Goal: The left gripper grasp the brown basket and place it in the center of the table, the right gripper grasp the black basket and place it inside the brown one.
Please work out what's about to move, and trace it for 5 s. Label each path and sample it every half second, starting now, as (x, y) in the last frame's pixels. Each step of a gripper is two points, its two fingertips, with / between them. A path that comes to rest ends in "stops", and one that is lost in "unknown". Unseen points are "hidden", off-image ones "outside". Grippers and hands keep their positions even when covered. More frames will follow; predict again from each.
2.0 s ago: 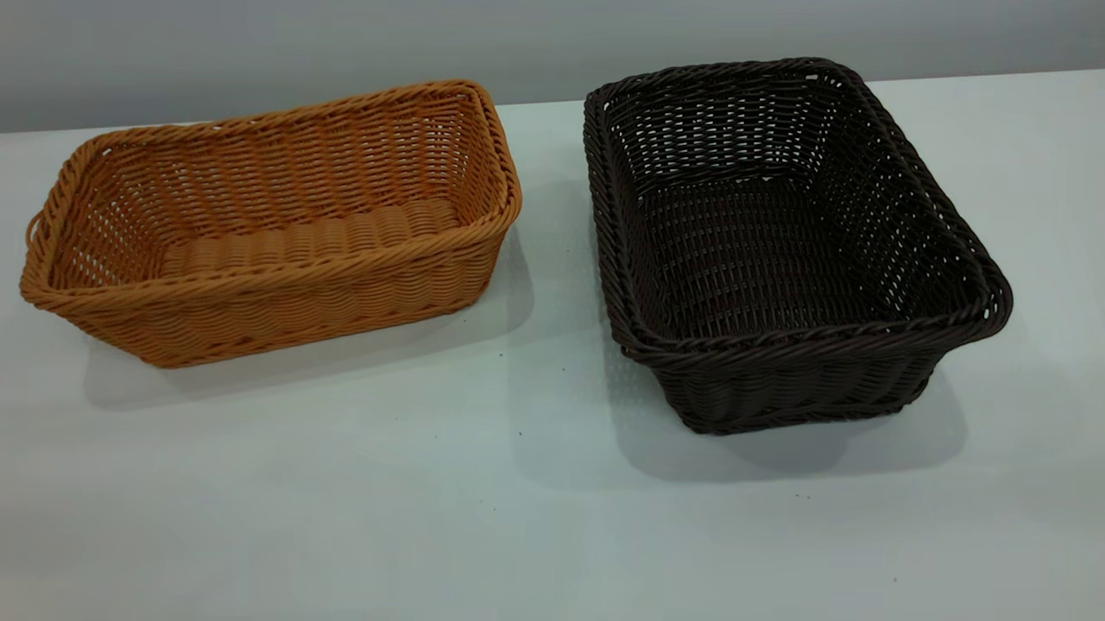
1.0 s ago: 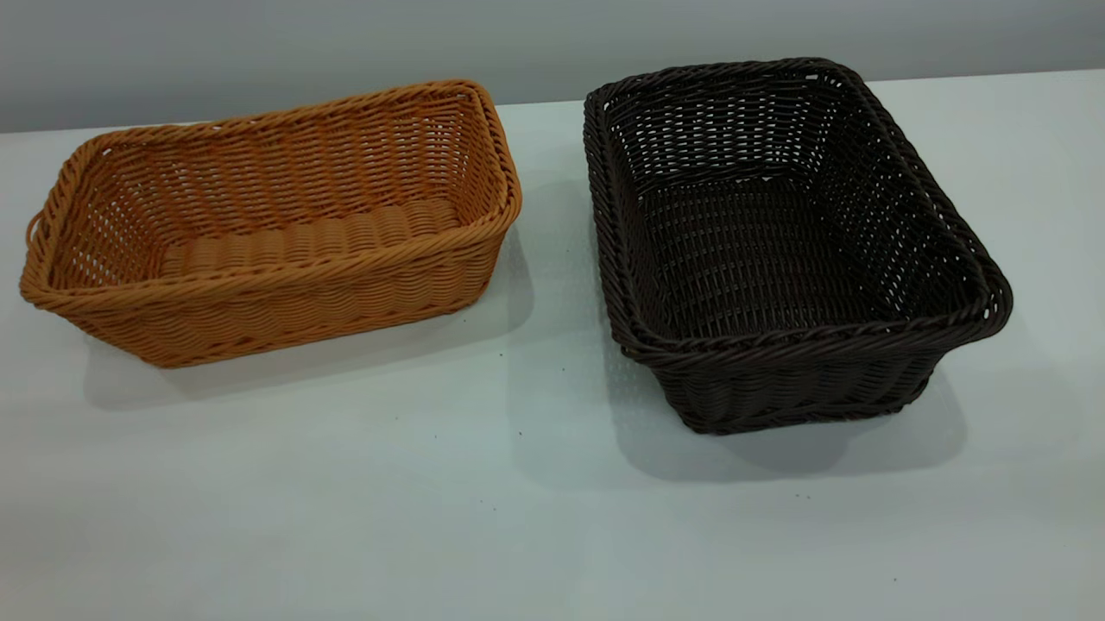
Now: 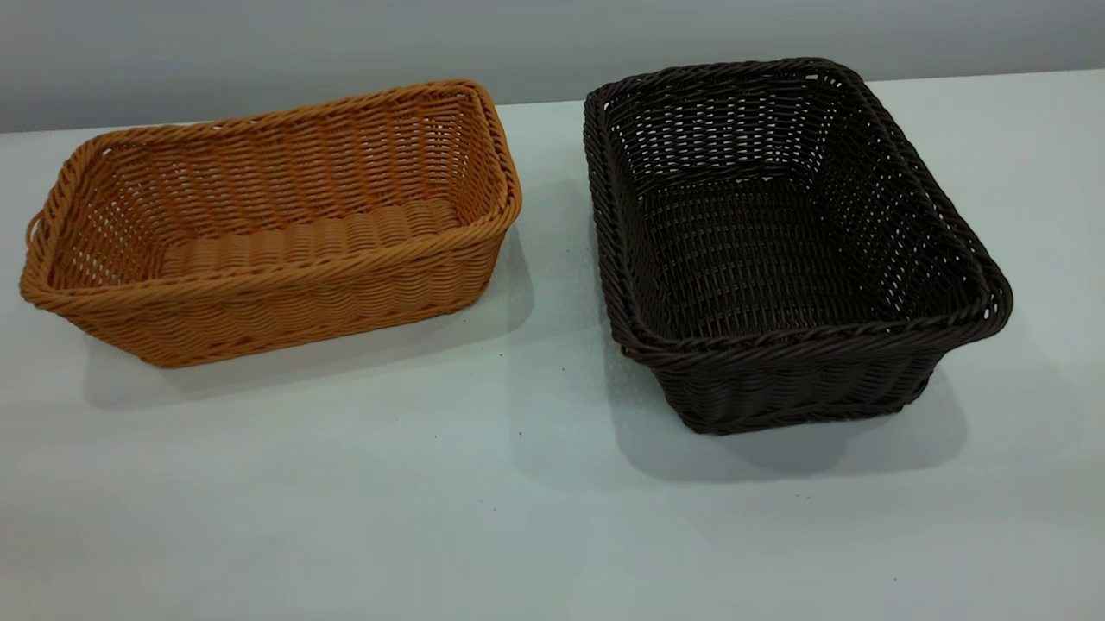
robot's left gripper: outside outside outside outside outside (22, 155)/(64, 223) (147, 253)/(157, 323) (170, 206)/(191, 274) (177, 187)/(199, 255) stops
robot's right gripper: outside outside outside outside outside outside outside/(1102, 24) (797, 129)/(848, 238) (733, 273)/(777, 370) (779, 254)/(807, 345) (781, 317)/(811, 401)

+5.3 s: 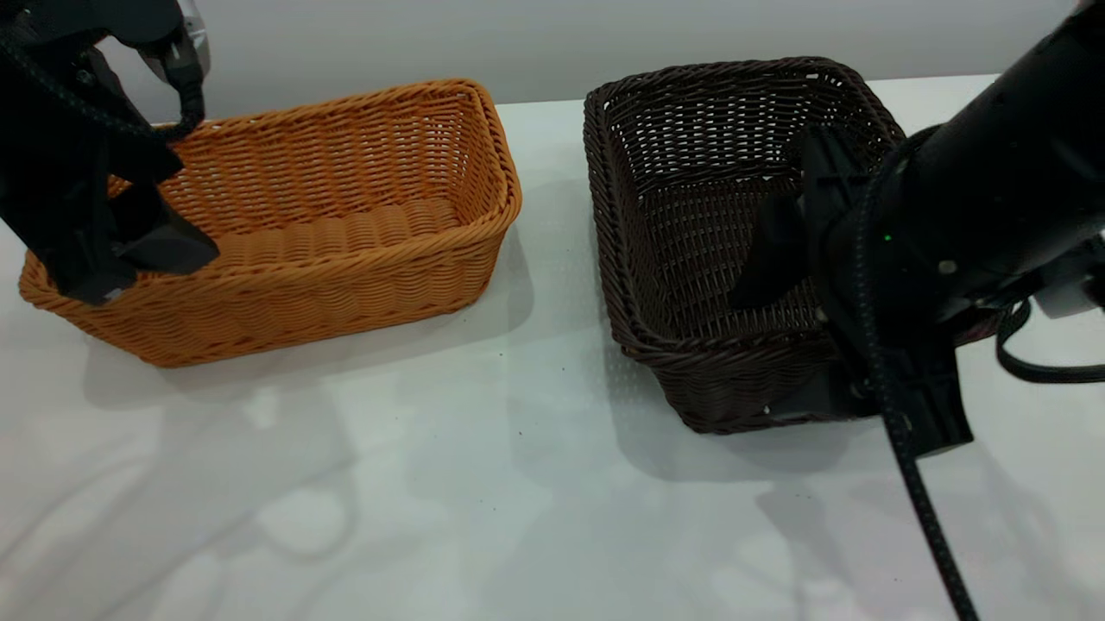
brown wicker basket: (276, 224) (276, 224) (276, 224) (276, 224) (276, 224) (276, 224) (270, 225) (259, 227) (263, 229) (325, 255) (451, 312)
black wicker basket: (787, 245) (787, 245) (787, 245) (787, 241) (788, 245) (787, 251) (786, 247) (787, 238) (812, 164) (866, 72) (922, 46)
robot's left gripper: (180, 189)/(205, 255) (178, 192)/(205, 257) (178, 192)/(205, 257) (178, 191)/(206, 255) (189, 214)/(213, 278) (226, 241)/(243, 305) (262, 251)/(277, 301) (275, 280)/(285, 315) (273, 309)/(277, 322) (327, 382)/(327, 397) (434, 421)/(432, 439)
robot's right gripper: (756, 320)/(785, 400) (782, 332)/(807, 408) (805, 359)/(831, 427) (814, 379)/(834, 430) (809, 375)/(826, 420) (802, 374)/(820, 419) (793, 384)/(812, 429) (794, 372)/(816, 415) (819, 273)/(835, 308) (920, 173)/(938, 209) (960, 146)/(980, 181)

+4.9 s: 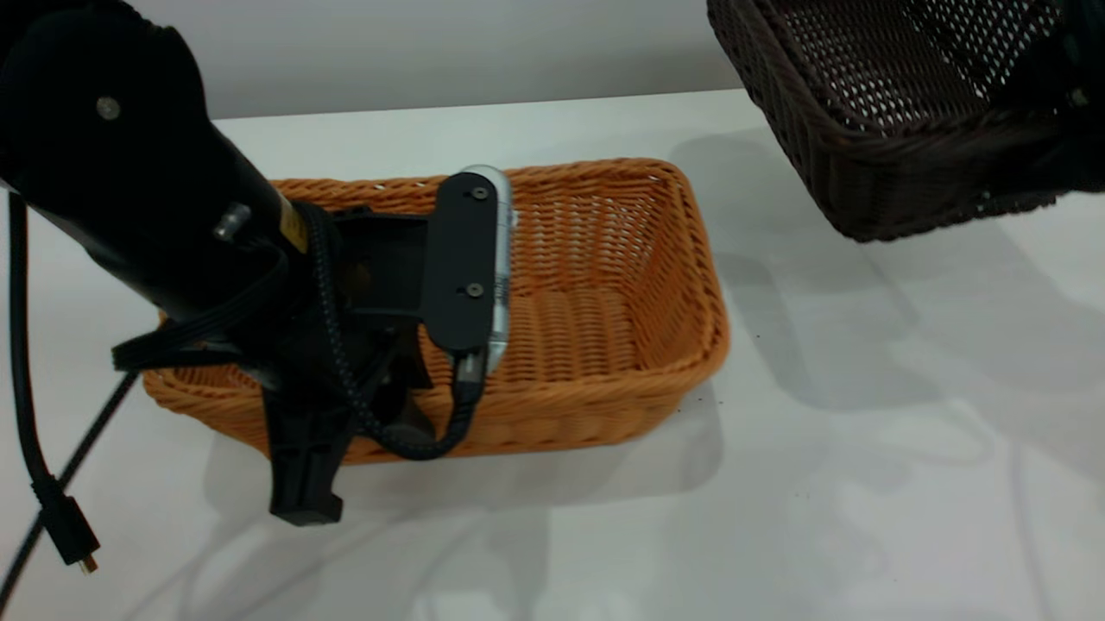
brown wicker basket: (445, 310) (478, 318) (512, 325) (522, 341) (518, 347) stops
black wicker basket: (924, 48) (910, 31) (897, 13) (889, 3) (887, 3) (882, 4) (797, 29) (712, 54) (629, 87) (553, 149) (501, 215)
robot's left gripper: (423, 423)/(420, 439) (498, 434)/(496, 452) (506, 434)/(505, 452) (496, 453)/(495, 471) (495, 440)/(490, 494) (491, 414)/(487, 508) (462, 325)/(464, 426) outside outside outside outside
robot's right gripper: (969, 159)/(988, 195) (927, 73)/(946, 109) (931, 73)/(950, 109) (933, 72)/(952, 108) (931, 73)/(951, 108) (931, 73)/(951, 108) (927, 76)/(947, 112) (874, 79)/(900, 111) (858, 119)/(889, 139) (756, 173)/(785, 187) (746, 230)/(774, 242)

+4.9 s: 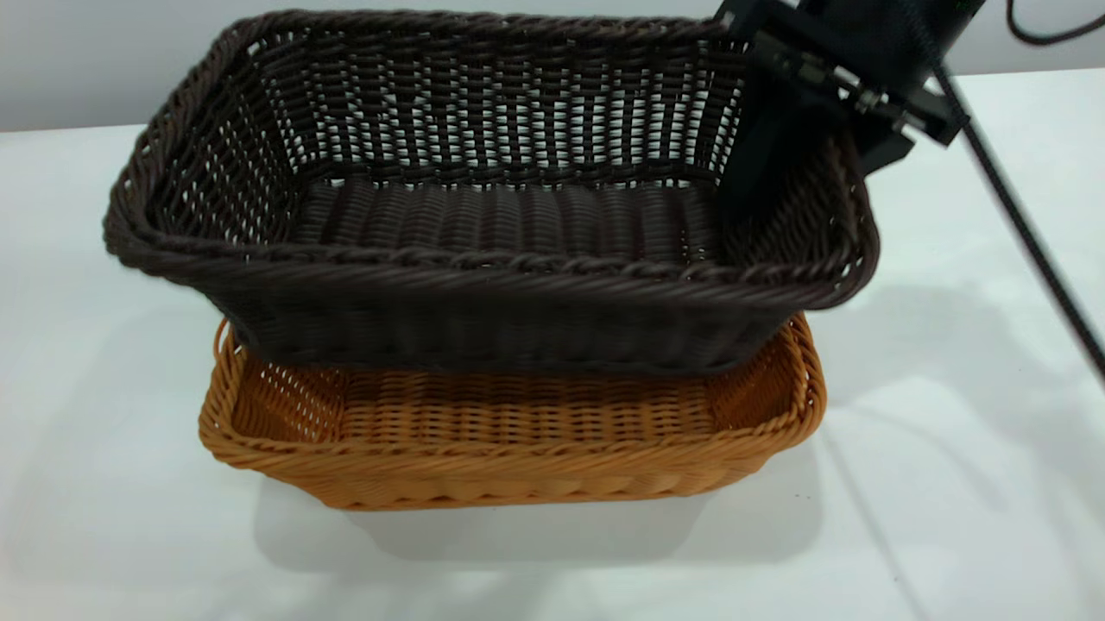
black wicker basket: (495, 197) (509, 240) (511, 240) (511, 249) (511, 270) (511, 286) stops
robot's right gripper: (740, 215)/(769, 227) (739, 245)/(767, 255) (741, 247)/(769, 258) (743, 250)/(771, 260) (705, 245)/(773, 267) (699, 276)/(779, 288) (720, 295)/(800, 305) (703, 215)/(780, 226) (764, 231)/(841, 225) (745, 137)/(825, 137) outside

